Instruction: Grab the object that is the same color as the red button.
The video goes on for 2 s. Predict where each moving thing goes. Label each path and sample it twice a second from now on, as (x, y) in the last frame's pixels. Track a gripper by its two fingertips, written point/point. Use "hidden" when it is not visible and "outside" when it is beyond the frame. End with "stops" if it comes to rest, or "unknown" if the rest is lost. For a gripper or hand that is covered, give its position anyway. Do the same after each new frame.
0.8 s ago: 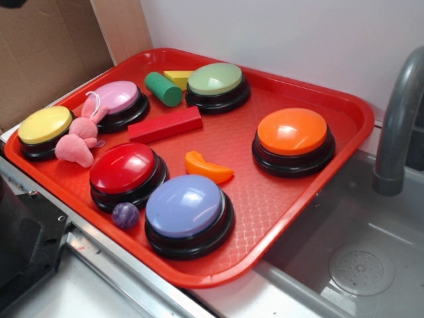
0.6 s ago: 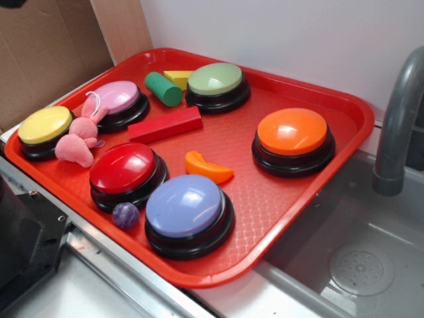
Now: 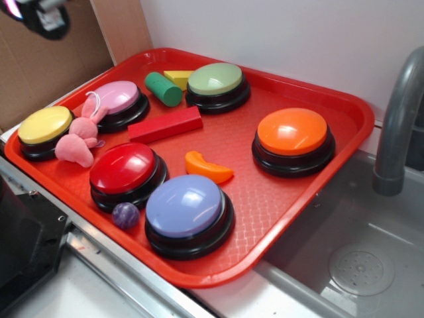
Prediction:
robot's right gripper: (35, 26)/(63, 38) (98, 56)/(123, 72) (141, 94)/(164, 111) (167, 119)/(187, 137) (178, 126)/(193, 141)

